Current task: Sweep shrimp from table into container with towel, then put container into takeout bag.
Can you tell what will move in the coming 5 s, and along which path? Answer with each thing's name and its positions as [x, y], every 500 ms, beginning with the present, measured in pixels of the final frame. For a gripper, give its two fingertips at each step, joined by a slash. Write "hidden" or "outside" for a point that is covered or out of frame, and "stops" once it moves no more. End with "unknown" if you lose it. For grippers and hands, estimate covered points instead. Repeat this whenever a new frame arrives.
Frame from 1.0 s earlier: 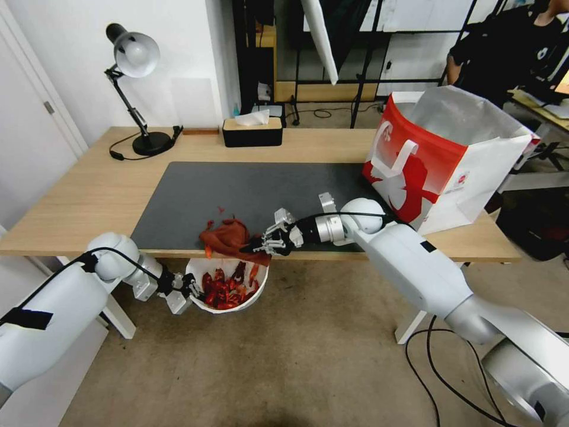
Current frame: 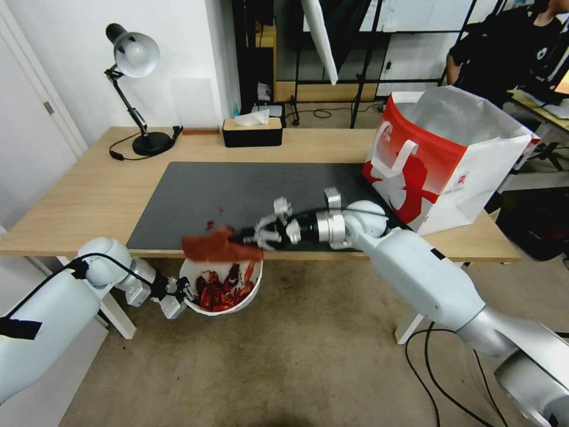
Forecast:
rust-red towel: [220, 246] [227, 174] [223, 199] [217, 227] [219, 247] [273, 195] [313, 191] [323, 213] stops
white plastic container: [221, 280] [220, 282] [217, 283] [216, 280] [216, 279] [220, 289] [224, 294] [225, 305] [227, 332] [224, 293] [222, 254]
red shrimp pieces: [224, 288] [222, 291] [220, 291] [220, 288] [220, 289] [223, 298] [227, 307] [228, 320] [229, 349] [229, 311] [228, 273]
robot's left gripper: [203, 306]/[203, 307] [203, 309]/[203, 309] [200, 309]/[200, 310] [200, 306]/[200, 306] [199, 306]/[199, 306] [202, 314]/[202, 314] [205, 324]/[205, 325] [204, 338]/[204, 338] [200, 364]/[200, 364] [199, 367]/[199, 367] [201, 317]/[201, 317]
robot's right gripper: [232, 230]/[232, 230] [233, 168]/[233, 168] [226, 202]/[225, 202] [225, 230]/[225, 230] [230, 250]/[230, 250] [273, 183]/[273, 183] [322, 187]/[322, 187] [337, 208]/[329, 209] [367, 209]/[337, 213] [390, 219]/[351, 222] [381, 219]/[343, 223]

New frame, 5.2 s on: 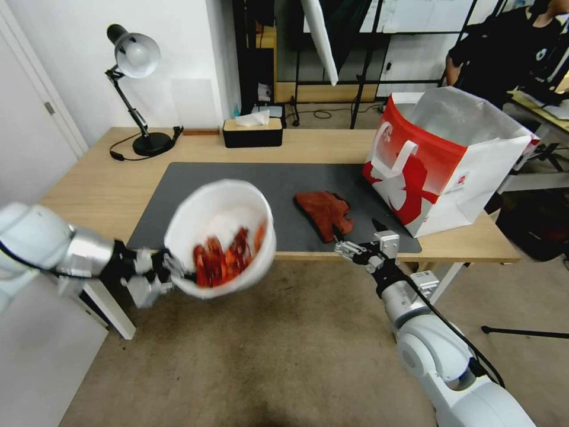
white plastic container: [220, 238] [217, 185] [273, 143] [333, 101] [383, 85] [432, 68] [436, 87] [435, 130] [437, 143] stops
red shrimp pieces: [228, 258] [218, 207] [272, 167] [331, 127] [379, 112] [427, 96] [428, 109] hidden hidden hidden hidden
robot's left gripper: [203, 280]/[203, 281] [213, 229]/[213, 230] [259, 196]/[259, 196] [323, 153]/[323, 153] [387, 112]/[387, 112] [417, 125]/[417, 125] [421, 130]/[419, 134] [433, 103]/[420, 132] [445, 53]/[447, 105] [435, 47]/[464, 85] [328, 117]/[364, 134]
robot's right gripper: [372, 220]/[334, 225] [373, 223]/[331, 229] [387, 247]/[341, 248] [381, 263]/[335, 263] [382, 264]/[336, 265] [385, 264]/[339, 264] [384, 262]/[338, 263] [382, 259]/[336, 260] [376, 258]/[331, 260] stops

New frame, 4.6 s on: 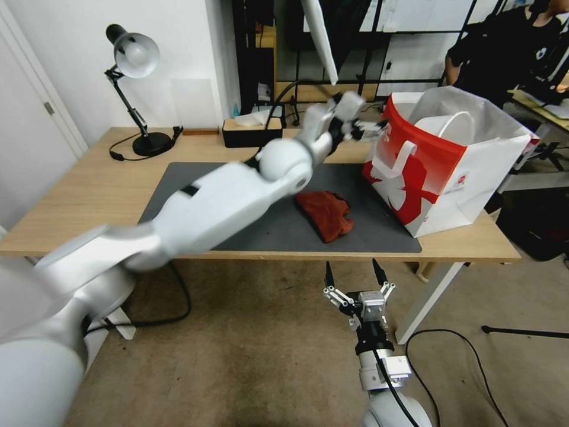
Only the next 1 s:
robot's left gripper: [414, 58]/[448, 89] [303, 134]/[339, 149] [191, 224]/[233, 231]
robot's right gripper: [374, 259]/[329, 262] [375, 261]/[330, 264] [396, 253]/[349, 253]

